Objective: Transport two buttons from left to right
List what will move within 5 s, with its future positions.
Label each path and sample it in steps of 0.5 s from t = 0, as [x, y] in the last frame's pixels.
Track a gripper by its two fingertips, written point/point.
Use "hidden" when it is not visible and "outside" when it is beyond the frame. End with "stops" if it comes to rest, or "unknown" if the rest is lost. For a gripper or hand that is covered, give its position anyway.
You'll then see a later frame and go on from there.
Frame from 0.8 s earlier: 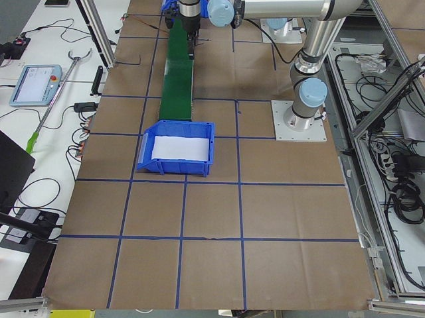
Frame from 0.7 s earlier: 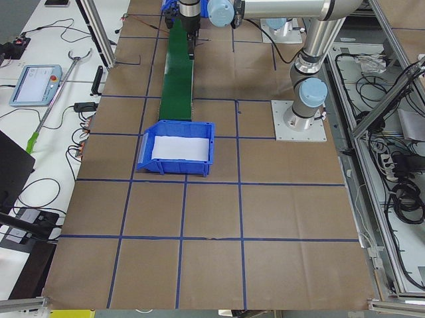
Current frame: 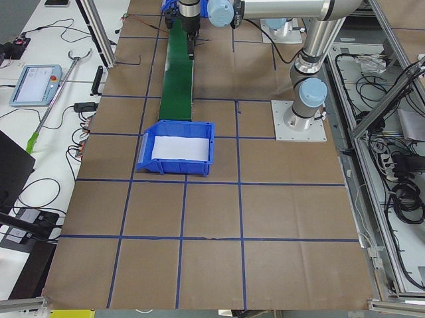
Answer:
robot's right gripper: outside outside [183, 2]/outside [182, 3]/outside [181, 0]/outside outside outside outside outside outside outside

